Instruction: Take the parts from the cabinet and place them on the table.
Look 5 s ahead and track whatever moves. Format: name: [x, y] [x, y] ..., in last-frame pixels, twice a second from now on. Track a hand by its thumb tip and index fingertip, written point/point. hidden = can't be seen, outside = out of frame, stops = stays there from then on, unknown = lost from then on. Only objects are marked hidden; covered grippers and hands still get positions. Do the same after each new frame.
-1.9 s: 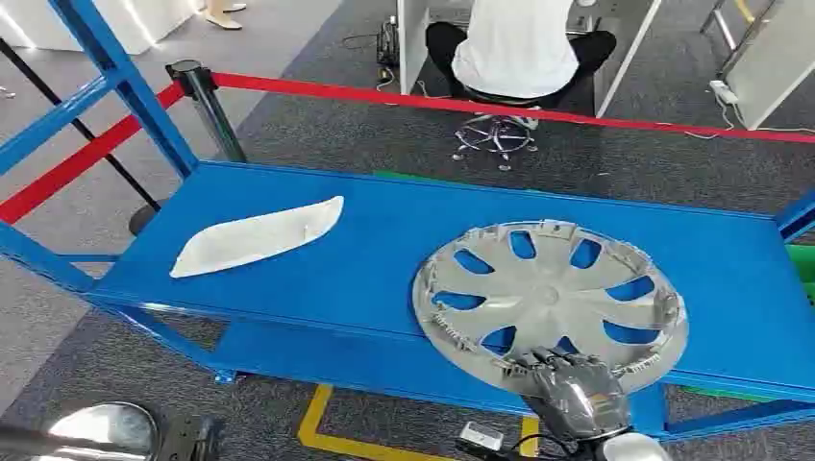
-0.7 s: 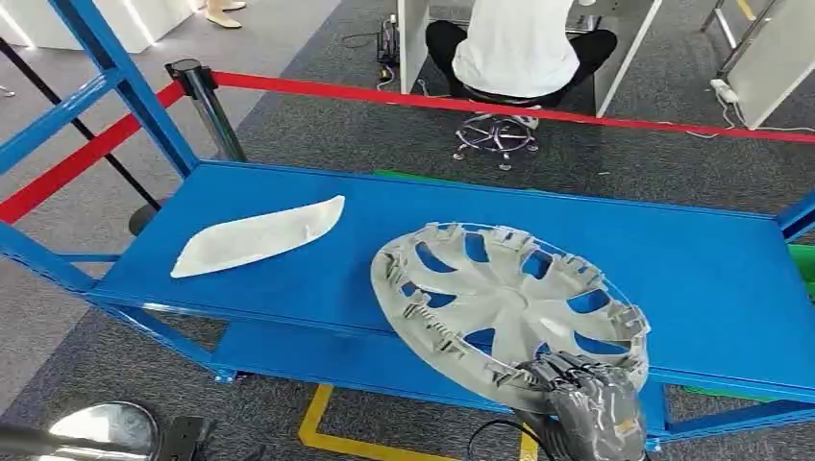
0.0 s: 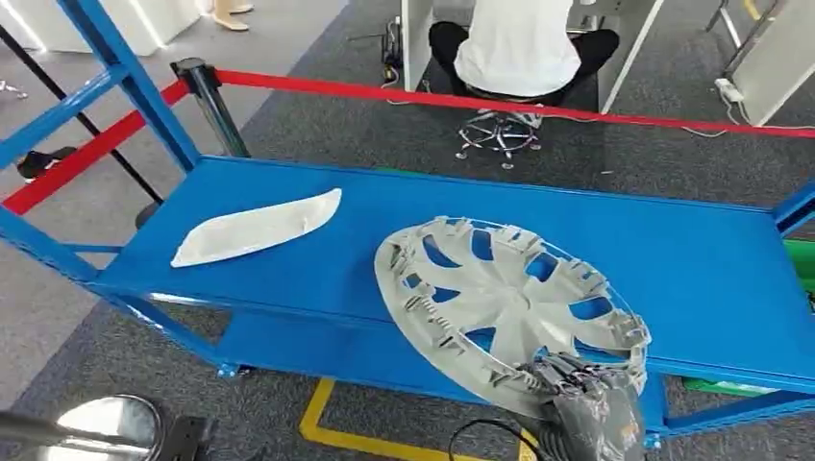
grey plastic hubcap: [512, 317] [513, 321] [519, 322] [521, 322] [522, 322] [523, 321] [524, 323] [539, 332] [540, 337] [542, 341] [550, 348]
right robot hand: [527, 390]/[520, 367] [526, 390]/[518, 368] [528, 390]/[520, 367] [529, 388]/[520, 365] [530, 387]/[521, 365] [532, 385]/[524, 363] [533, 385]/[526, 362] [542, 390]/[537, 365] [548, 395]/[541, 371] [551, 396]/[546, 372] [563, 403]/[558, 379]
left robot hand: [261, 458]/[208, 427] [257, 458]/[205, 425] [256, 458]/[205, 425] [255, 457]/[202, 425] [254, 454]/[202, 423] [256, 449]/[201, 421] [263, 445]/[206, 418] [278, 442]/[216, 415] [273, 438]/[215, 413] [275, 446]/[223, 413] [278, 448]/[224, 414]

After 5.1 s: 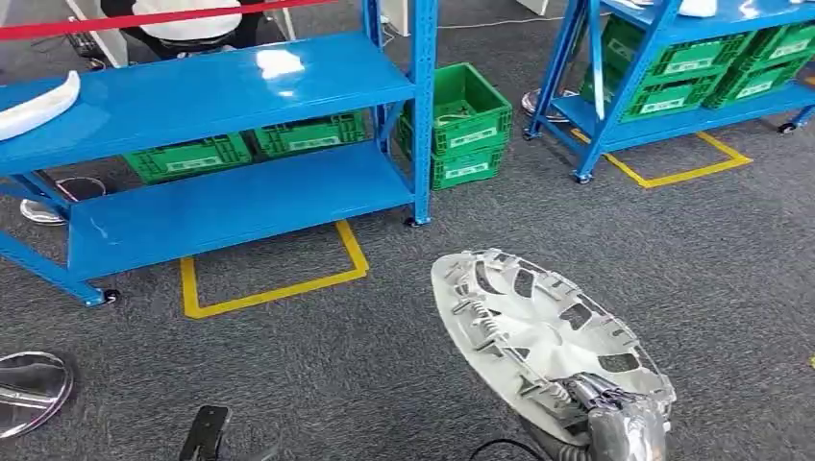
grey plastic hubcap: [551, 349] [560, 345] [562, 343] [561, 338] [567, 337] [579, 337] [604, 332] [651, 318] [697, 303] [714, 304] [721, 313]
right robot hand: [565, 405]/[560, 381] [576, 401]/[573, 377] [581, 399]/[578, 374] [580, 396]/[578, 371] [587, 396]/[586, 370] [600, 398]/[600, 371] [623, 401]/[622, 374] [661, 407]/[655, 378] [699, 413]/[689, 382] [704, 410]/[691, 379] [710, 411]/[699, 379]
left robot hand: [279, 448]/[224, 414] [278, 443]/[223, 411] [275, 442]/[225, 409] [275, 439]/[226, 408] [274, 438]/[225, 408] [273, 437]/[223, 409] [272, 437]/[220, 410] [269, 436]/[217, 410] [267, 436]/[215, 410] [272, 434]/[218, 409] [272, 426]/[218, 403]

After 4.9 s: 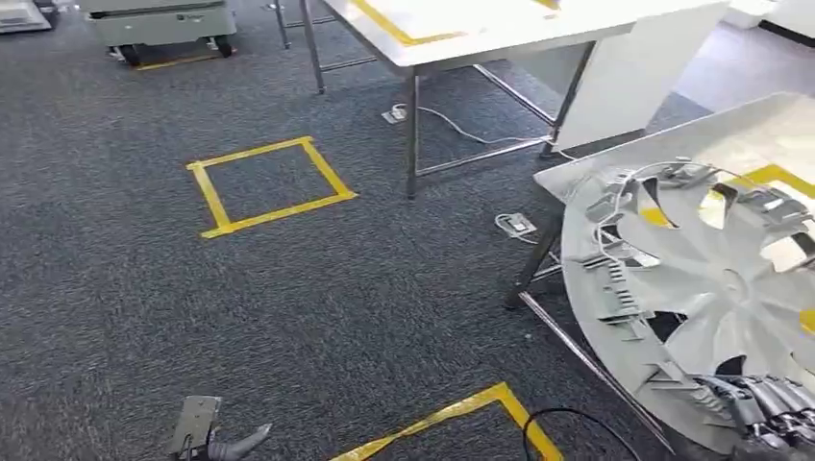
grey plastic hubcap: [719, 309] [728, 326] [728, 327] [731, 326] [729, 325] [716, 329] [704, 329] [703, 331] [690, 331] [685, 331] [684, 342]
right robot hand: [708, 410]/[697, 378] [718, 413]/[707, 381] [718, 415]/[708, 385] [721, 413]/[712, 382] [718, 412]/[707, 381] [708, 411]/[697, 381] [703, 413]/[694, 383] [695, 413]/[685, 383] [684, 410]/[672, 381] [678, 409]/[665, 379] [685, 409]/[674, 380]

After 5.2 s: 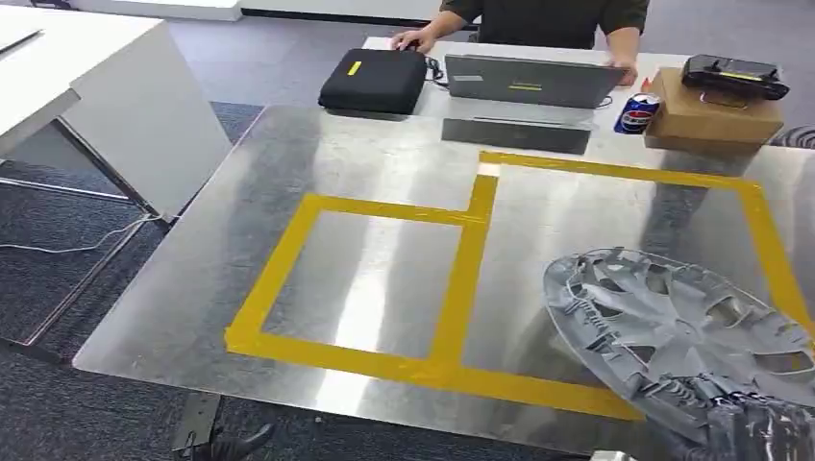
grey plastic hubcap: [684, 346] [721, 340] [745, 326] [730, 312] [700, 302] [670, 292] [661, 285] [659, 278] stops
right robot hand: [688, 409]/[678, 381] [751, 403]/[744, 376] [788, 388]/[782, 360] [759, 375]/[752, 345] [708, 366]/[699, 335] [657, 358]/[647, 325] [642, 357]/[636, 310] [635, 357]/[634, 294] [627, 372]/[621, 297] [622, 381]/[611, 299] [595, 389]/[601, 312]
left robot hand: [273, 427]/[216, 399] [281, 427]/[226, 398] [289, 428]/[238, 396] [297, 429]/[248, 395] [304, 430]/[256, 394] [311, 431]/[263, 394] [308, 427]/[266, 394] [304, 421]/[267, 394] [283, 402]/[265, 394] [275, 397]/[262, 394] [263, 396]/[251, 394]

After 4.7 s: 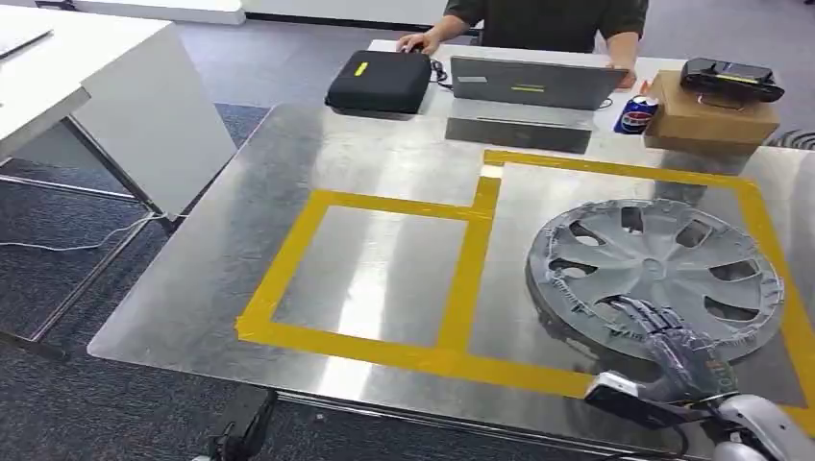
grey plastic hubcap: [656, 279] [657, 280] [658, 281] [649, 265] [639, 249] [625, 225] [604, 190] [604, 181] [601, 174] stops
right robot hand: [621, 382]/[610, 299] [578, 394]/[595, 320] [535, 406]/[579, 341] [569, 427]/[603, 340] [603, 448]/[626, 339] [618, 458]/[646, 337] [604, 452]/[658, 331] [693, 434]/[762, 403] outside outside outside
left robot hand: [274, 396]/[261, 394] [257, 396]/[244, 394] [239, 396]/[227, 394] [230, 397]/[217, 395] [221, 398]/[207, 396] [216, 400]/[202, 398] [216, 404]/[205, 400] [206, 412]/[195, 408] [204, 417]/[192, 412] stops

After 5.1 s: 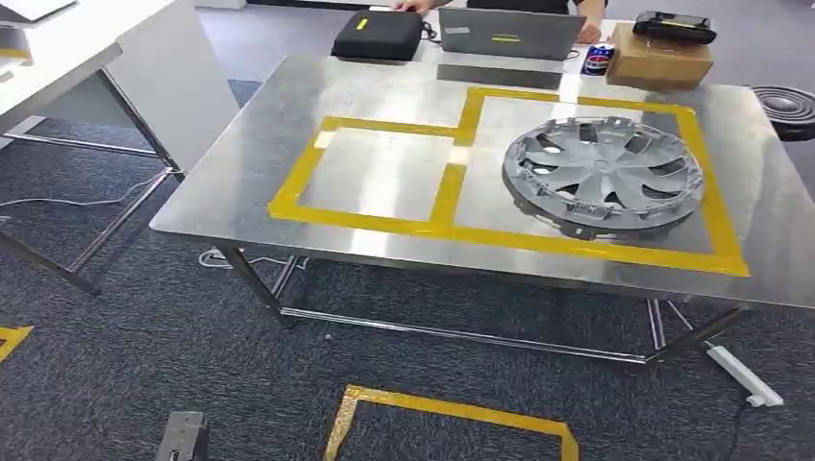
grey plastic hubcap: [604, 173] [604, 171] [676, 191] [749, 216] [792, 234] hidden hidden hidden hidden hidden hidden
left robot hand: [206, 422]/[195, 415] [213, 423]/[201, 416] [214, 425]/[201, 419] [213, 429]/[199, 422] [209, 433]/[197, 427] [210, 436]/[198, 429] [211, 438]/[200, 431] [218, 436]/[206, 430] [223, 437]/[212, 431] [221, 434]/[210, 429] [227, 438]/[216, 432]

